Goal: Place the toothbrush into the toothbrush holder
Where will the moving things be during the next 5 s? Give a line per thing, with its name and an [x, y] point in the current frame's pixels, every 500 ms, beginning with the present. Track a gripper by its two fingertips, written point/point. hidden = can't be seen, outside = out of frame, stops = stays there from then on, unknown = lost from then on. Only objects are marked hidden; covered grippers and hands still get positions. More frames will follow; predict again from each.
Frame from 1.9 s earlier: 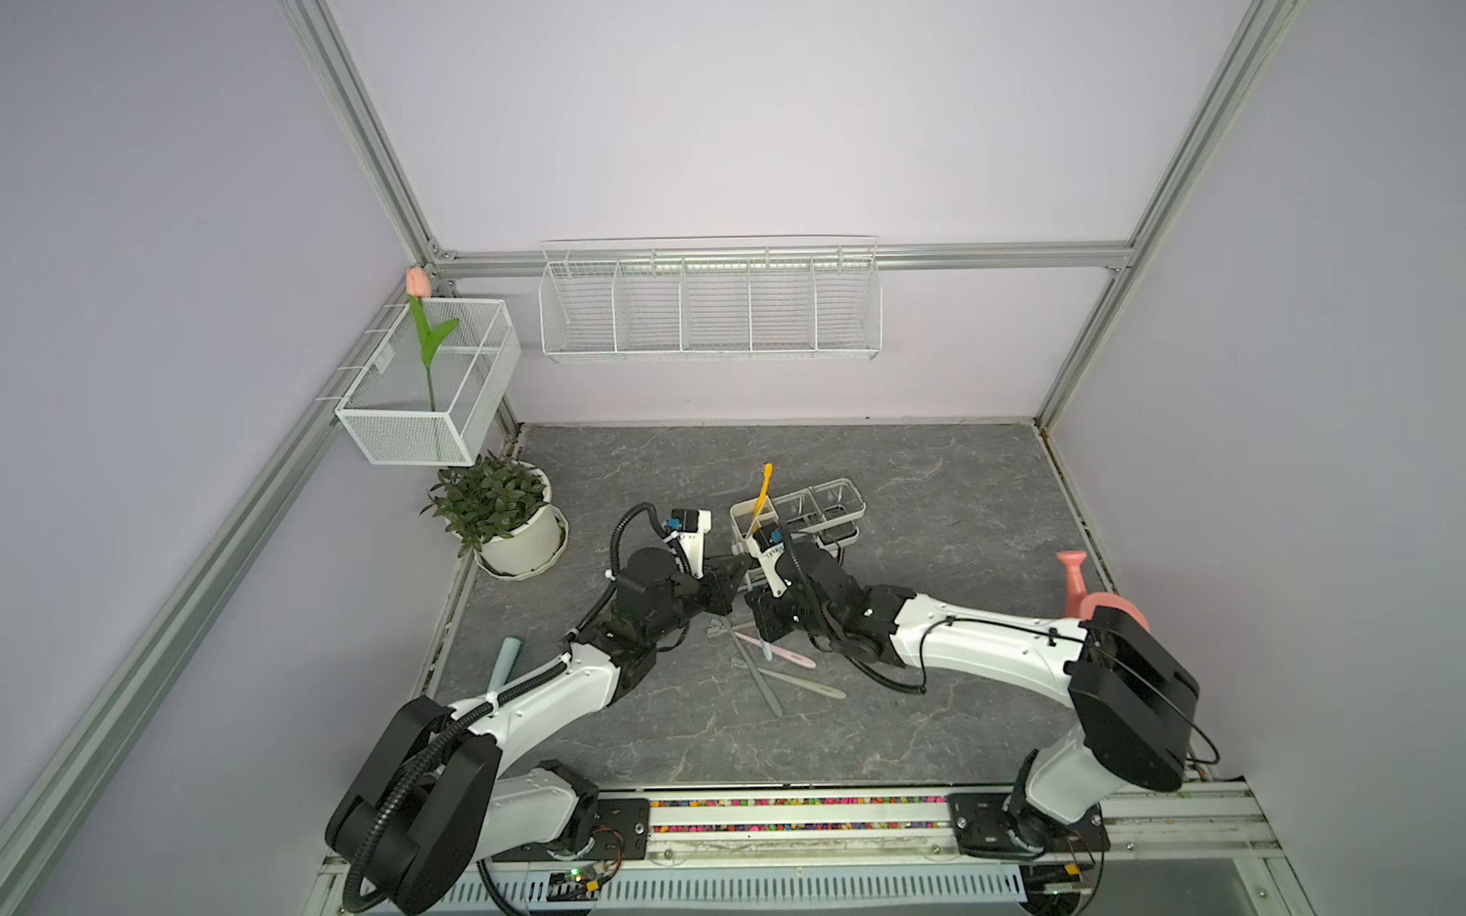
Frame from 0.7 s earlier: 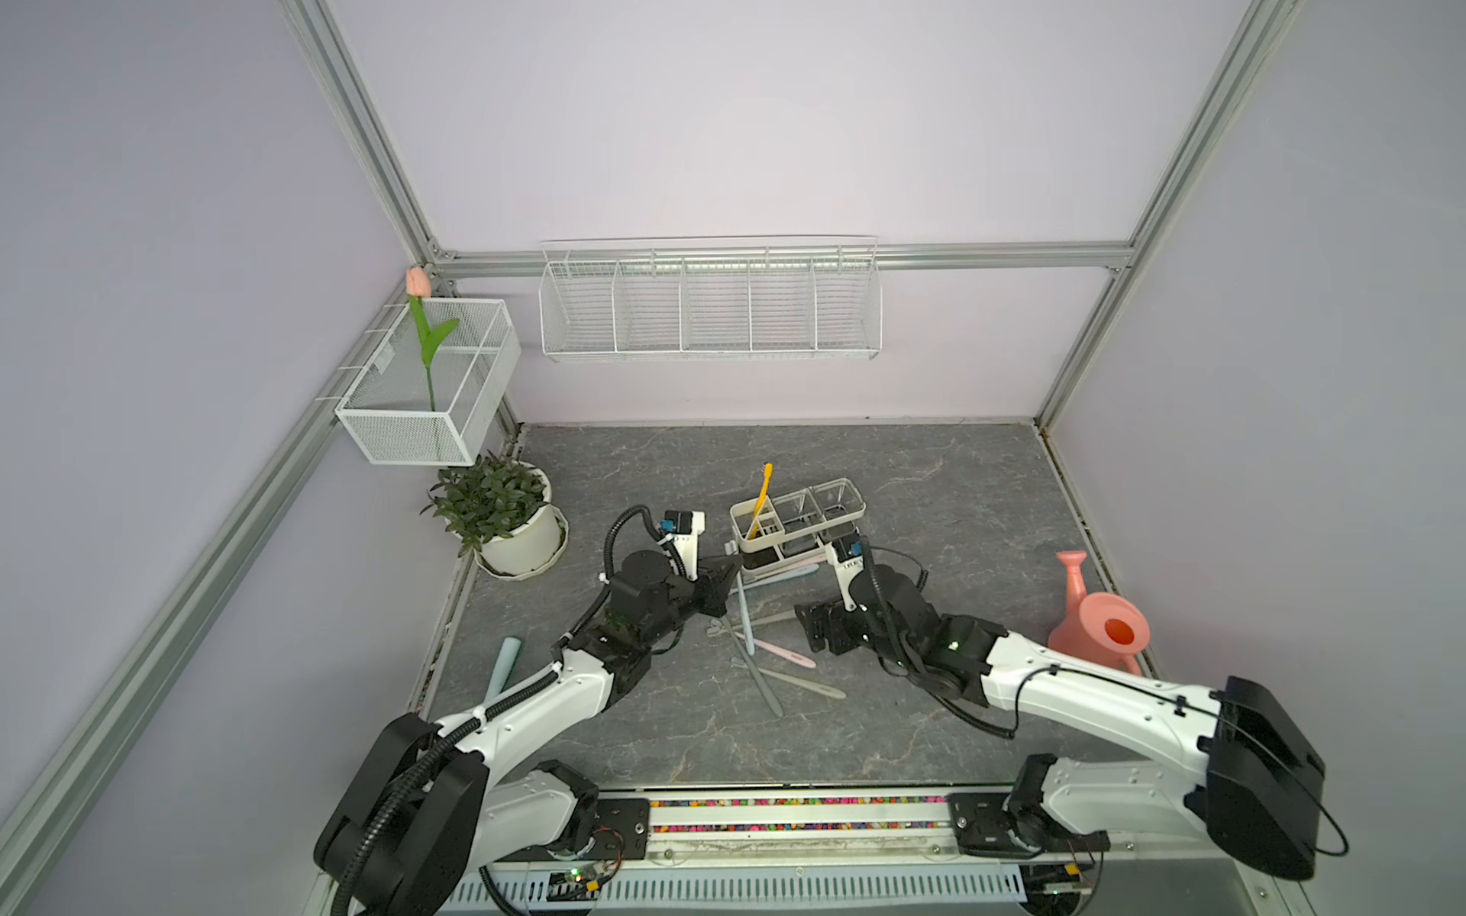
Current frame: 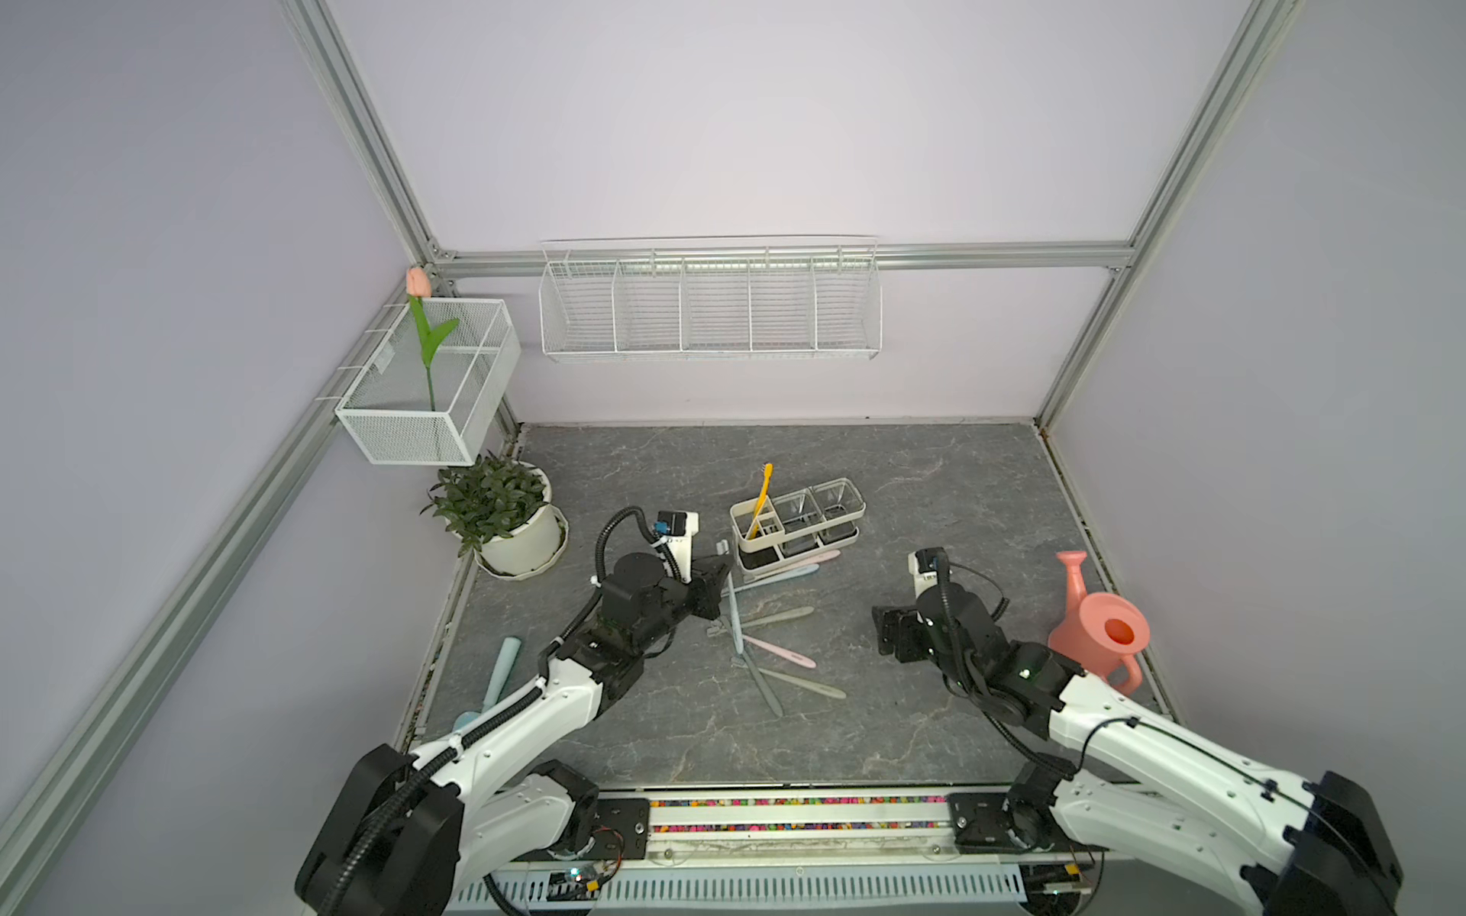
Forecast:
light blue toothbrush: [731, 598] [722, 567] [720, 535] [730, 504] [743, 482] [751, 479] [754, 485] [751, 494] [747, 503] stops
robot's left gripper: [727, 558]/[730, 559] [710, 544]/[714, 545] [709, 501]/[713, 501] [725, 459]/[729, 460] [748, 435]/[751, 436] [756, 432]/[760, 434] [760, 439]/[764, 441] [758, 457]/[761, 459] [752, 468]/[756, 470] [752, 480]/[755, 481] [752, 481]/[755, 482]

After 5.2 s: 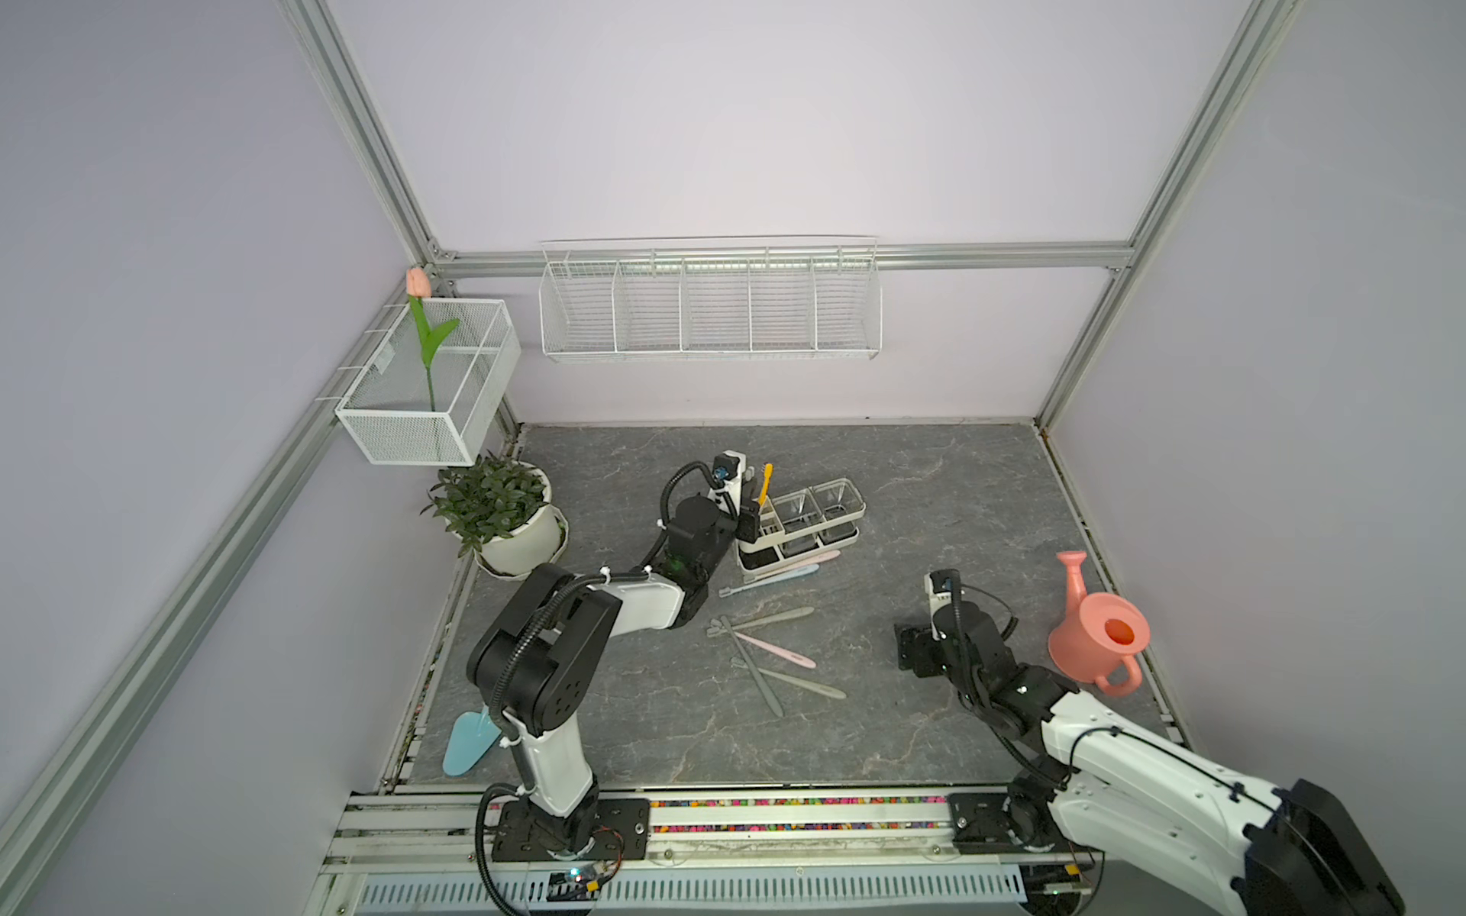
robot's left gripper: [752, 481]/[755, 482] [752, 484]/[755, 485] [751, 483]/[754, 484] [751, 483]/[755, 484] [747, 487]/[759, 491] [746, 490]/[761, 495] [745, 491]/[765, 497] [745, 484]/[767, 491] [741, 473]/[765, 481] [715, 486]/[743, 493] [678, 534]/[708, 537]

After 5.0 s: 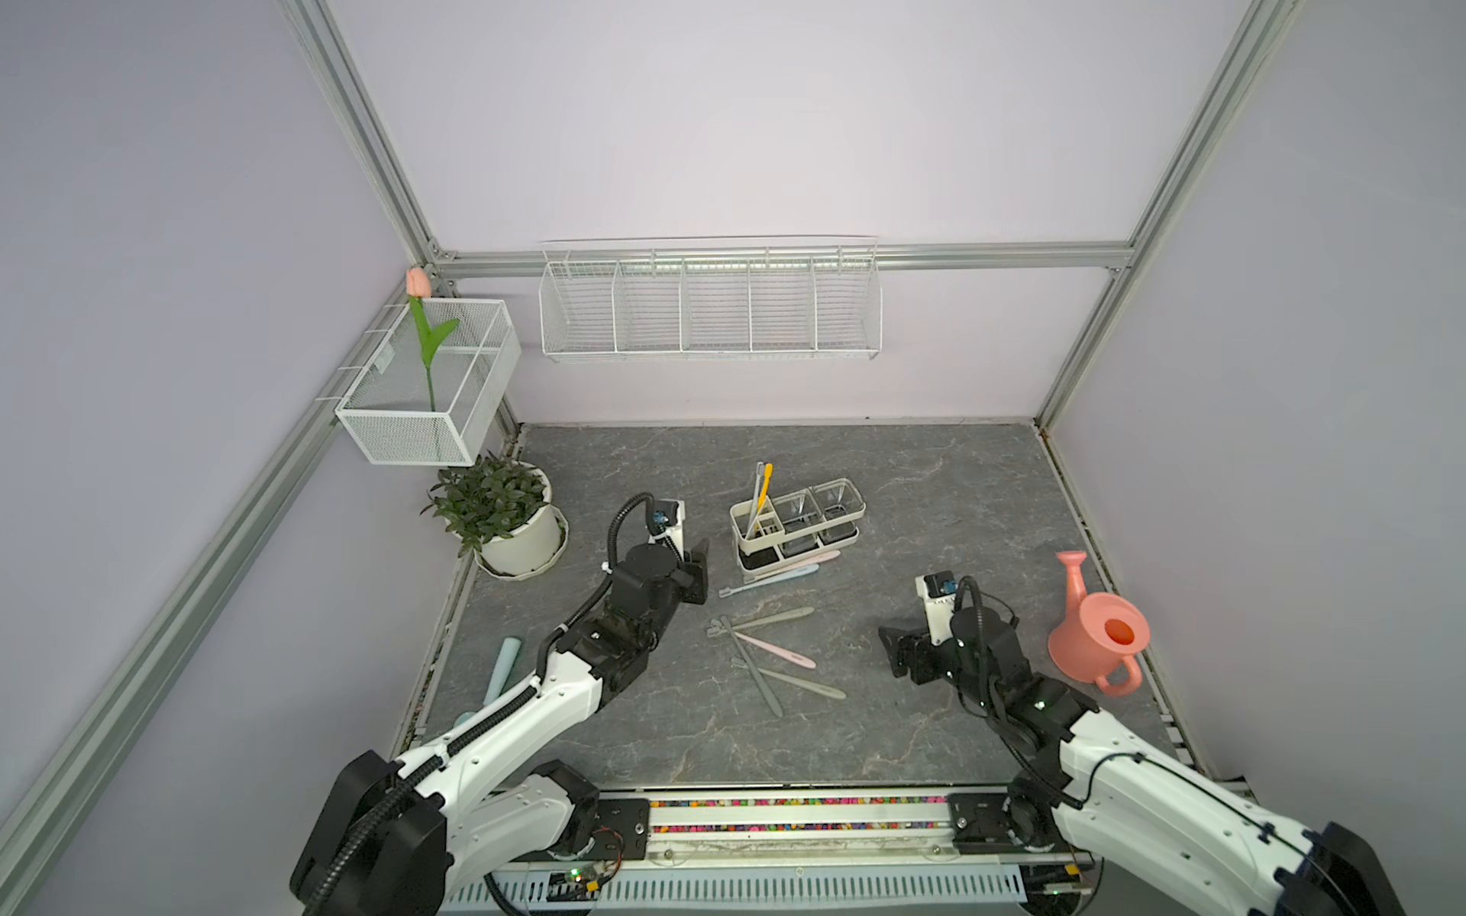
robot's left gripper: [677, 539]/[706, 542] [653, 549]/[687, 547] [640, 550]/[677, 545] stops
robot's right gripper: [881, 630]/[927, 616] [825, 603]/[866, 580] [781, 630]/[816, 592] [762, 683]/[790, 645] [757, 691]/[776, 665] [760, 693]/[770, 679] [762, 689]/[770, 678] [762, 679]/[768, 672] stops

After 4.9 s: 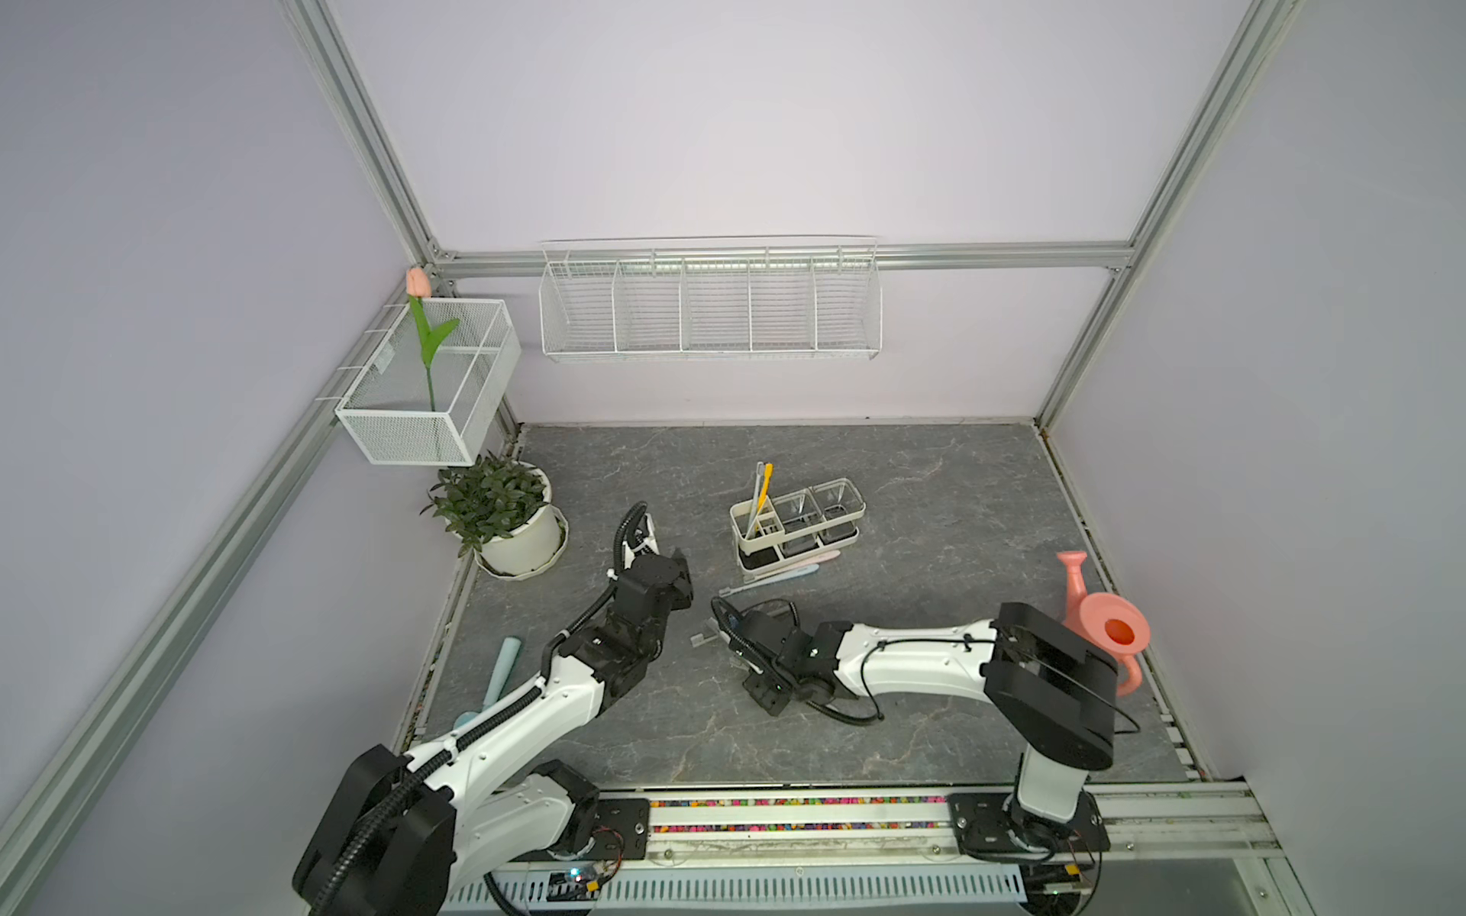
gray toothbrush: [744, 660] [748, 648] [762, 624] [787, 591] [798, 583] [806, 582] [809, 582] [804, 579] [795, 573] stops
robot's left gripper: [641, 559]/[678, 553] [642, 560]/[680, 555] [659, 559]/[697, 556] [667, 555]/[703, 552] [727, 550]/[755, 549] [773, 549]/[798, 553] [785, 547]/[803, 549] [786, 541]/[799, 542] [785, 536]/[798, 537] stops
robot's right gripper: [760, 677]/[764, 672] [769, 670]/[773, 666] [780, 647]/[784, 643] [806, 626]/[810, 622] [829, 618]/[834, 615] [822, 609]/[827, 606] [817, 608]/[822, 605] [813, 607]/[818, 603] [802, 593]/[807, 590] stops

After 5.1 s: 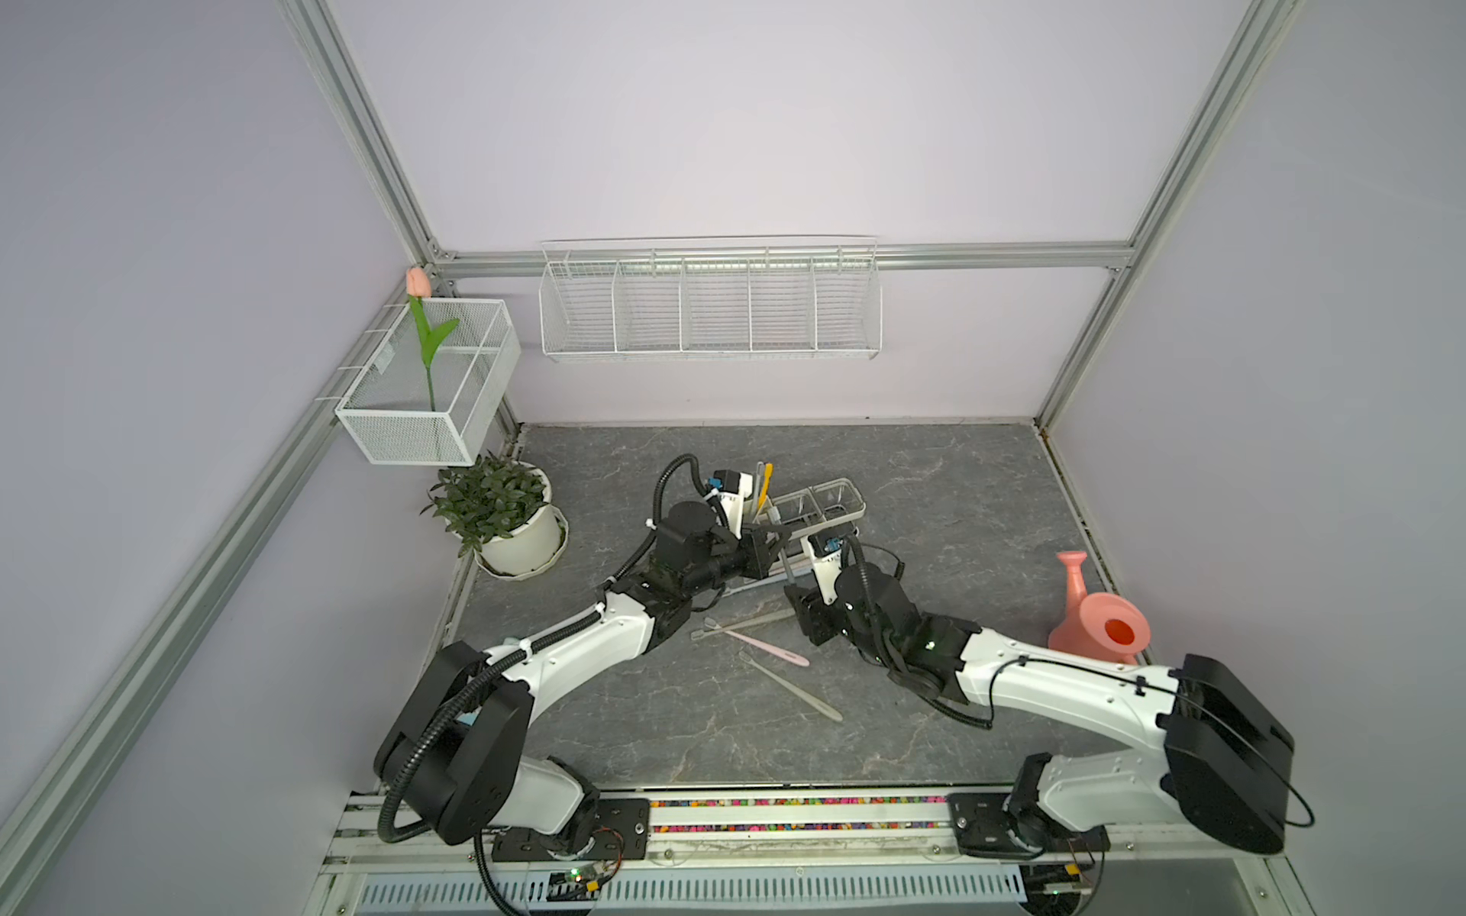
gray toothbrush: [788, 572] [776, 565] [751, 527] [748, 517] [745, 512] [744, 507] [747, 499] [757, 491] [760, 494] stops
robot's left gripper: [786, 532]/[789, 532] [774, 530]/[777, 530] [752, 493]/[756, 495] [748, 482]/[752, 484] [752, 476]/[756, 478] [746, 473]/[750, 475] [750, 463]/[754, 465] [760, 458]/[763, 459] [763, 461]/[767, 463] [760, 467]/[764, 469] [756, 473]/[760, 475]
robot's right gripper: [785, 589]/[813, 574] [804, 593]/[851, 570] [859, 627]/[904, 608] [870, 632]/[915, 618] [878, 634]/[923, 623] [892, 624]/[939, 616] [906, 617]/[956, 613] stops

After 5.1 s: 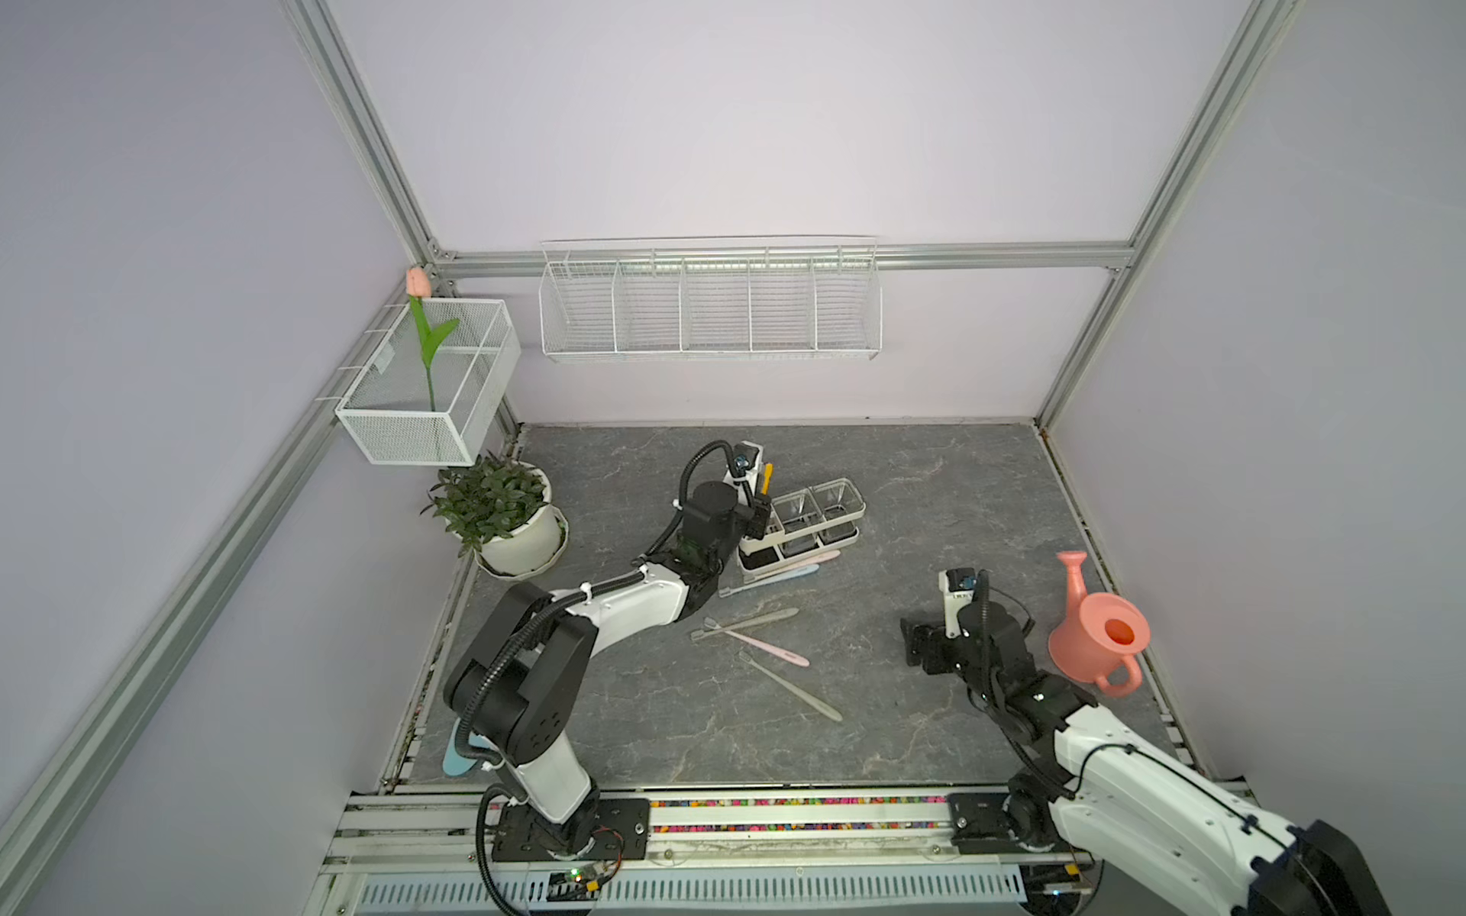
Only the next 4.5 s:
robot's left gripper: [756, 477]/[760, 478] [754, 483]/[758, 485] [751, 489]/[755, 490] [749, 487]/[752, 488] [747, 487]/[753, 489] [742, 490]/[751, 492] [734, 490]/[753, 495] [736, 480]/[758, 487] [737, 490]/[761, 499] [707, 565]/[732, 572]

